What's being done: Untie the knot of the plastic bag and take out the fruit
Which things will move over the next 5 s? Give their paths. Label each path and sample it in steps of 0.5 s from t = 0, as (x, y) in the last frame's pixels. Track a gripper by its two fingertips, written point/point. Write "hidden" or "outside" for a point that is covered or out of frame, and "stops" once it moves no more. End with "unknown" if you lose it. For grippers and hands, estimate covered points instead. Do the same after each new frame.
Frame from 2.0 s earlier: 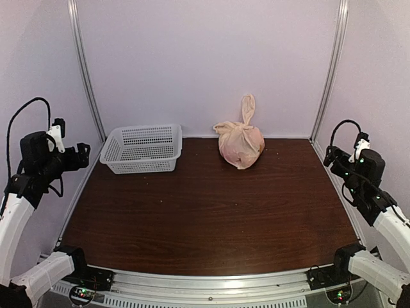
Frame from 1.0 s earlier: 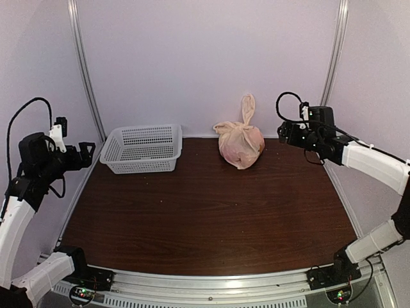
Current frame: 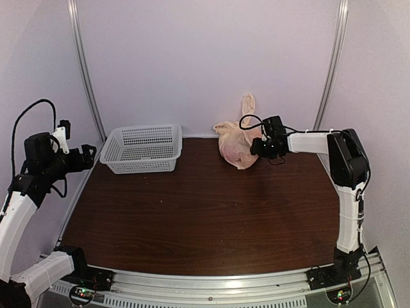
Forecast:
pink plastic bag of fruit: (241, 142) (241, 142) (240, 142) (243, 149) (237, 173) (224, 204) (212, 226) stops
robot's left gripper: (74, 152)/(96, 149) (75, 152)/(96, 149) (75, 152)/(97, 149) (78, 152)/(99, 150) (93, 151)/(112, 151) (110, 160)/(129, 160) (135, 167)/(154, 171) (170, 184)/(190, 190) (179, 200)/(199, 203) (168, 226)/(184, 226) (175, 230)/(180, 230)
robot's right gripper: (252, 150)/(262, 152) (255, 150)/(262, 152) (256, 150)/(256, 150) (254, 159)/(254, 159) (242, 192)/(242, 192) (219, 231)/(219, 231) (203, 252)/(213, 242) (238, 169)/(260, 162) (239, 178)/(257, 172) (233, 185)/(242, 181) (234, 183)/(239, 182)

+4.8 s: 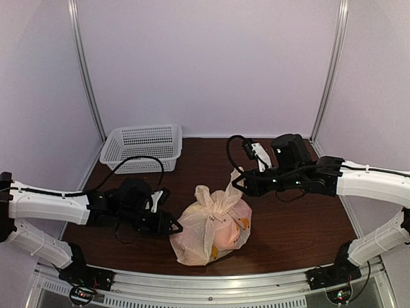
pink plastic bag of fruit: (211, 226) (212, 222) (212, 219) (212, 219) (212, 220) (211, 220) (211, 220) (211, 220) (211, 220) (211, 218) (213, 208)
robot's left gripper: (173, 230)/(182, 229) (178, 230)/(178, 230) (186, 198)/(186, 198) (186, 192)/(186, 192) (174, 184)/(190, 186) (175, 181)/(193, 186) (197, 202)/(209, 208) (200, 205)/(210, 209) (203, 206)/(209, 208) (207, 206)/(207, 206) (205, 193)/(205, 193)
robot's right gripper: (233, 184)/(240, 181) (237, 184)/(237, 184) (226, 196)/(226, 196) (204, 238)/(204, 238) (200, 238)/(214, 225) (232, 193)/(250, 185) (233, 214)/(244, 209) (229, 220)/(238, 216) (228, 220)/(236, 216) (231, 217)/(231, 217) (227, 193)/(227, 193)

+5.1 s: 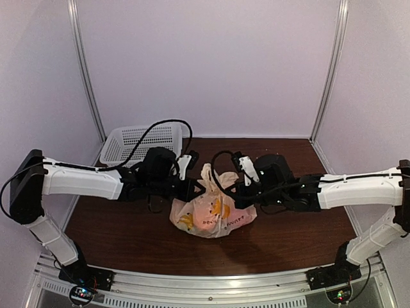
pink plastic bag of fruit: (213, 207) (210, 202) (208, 205) (206, 206) stops
robot's left gripper: (204, 190)/(204, 190) (196, 188)/(196, 188) (191, 191)/(191, 191) (186, 192)/(186, 192) (182, 192)/(182, 192) (183, 195)/(183, 195) (183, 195)/(183, 195) (183, 195)/(183, 195) (183, 192)/(186, 194) (187, 186)/(199, 190) (194, 187)/(195, 187)
robot's right gripper: (227, 191)/(227, 191) (230, 190)/(230, 190) (233, 196)/(233, 196) (235, 198)/(235, 198) (236, 199)/(236, 199) (222, 170)/(243, 164) (208, 190)/(227, 180) (201, 197)/(216, 188) (205, 192)/(208, 190) (206, 192)/(208, 191) (203, 191)/(211, 187)

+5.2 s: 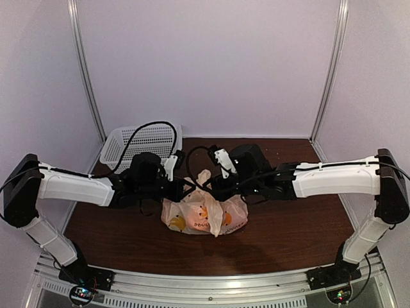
robot's left gripper: (195, 187)/(195, 187) (195, 187)/(195, 187) (195, 187)/(195, 187) (194, 185)/(194, 185) (189, 178)/(189, 178) (182, 183)/(182, 183) stops
robot's right gripper: (204, 186)/(213, 182) (206, 186)/(213, 183) (208, 188)/(209, 188) (210, 186)/(210, 186) (218, 180)/(218, 180) (228, 185)/(228, 185) (214, 178)/(225, 175) (201, 185)/(214, 180) (202, 186)/(207, 184) (206, 184)/(206, 184) (213, 181)/(213, 181)

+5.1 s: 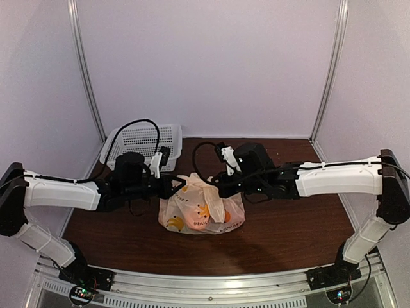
robot's left gripper: (184, 182)/(184, 182) (182, 182)/(182, 182) (180, 182)/(180, 182) (177, 183)/(177, 183) (178, 184)/(178, 184) (178, 185)/(178, 185) (178, 185)/(178, 185) (179, 183)/(179, 183) (177, 181)/(177, 181) (173, 184)/(173, 184) (163, 183)/(173, 185)
robot's right gripper: (214, 181)/(214, 181) (220, 182)/(220, 182) (223, 183)/(223, 183) (226, 183)/(228, 183) (216, 169)/(229, 164) (204, 185)/(217, 174) (202, 191)/(215, 179) (208, 184)/(214, 179) (210, 178)/(211, 178) (222, 177)/(222, 177) (225, 175)/(225, 175)

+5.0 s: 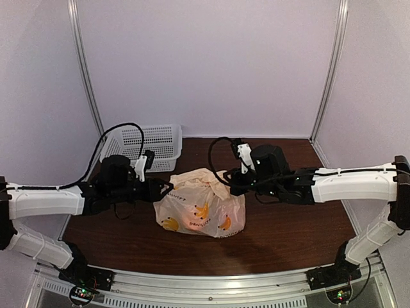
robot's left gripper: (163, 185)/(173, 186) (174, 154)/(188, 160) (192, 168)/(201, 172) (198, 170)/(198, 170) (193, 166)/(193, 166) (188, 164)/(188, 164) (181, 171)/(181, 171) stops
robot's right gripper: (225, 176)/(225, 176) (223, 176)/(223, 176) (222, 175)/(222, 175) (222, 175)/(222, 175) (226, 171)/(226, 171) (231, 166)/(231, 166) (234, 173)/(234, 173) (228, 166)/(241, 164) (207, 162)/(225, 154) (208, 173)/(218, 168) (212, 170)/(212, 170)

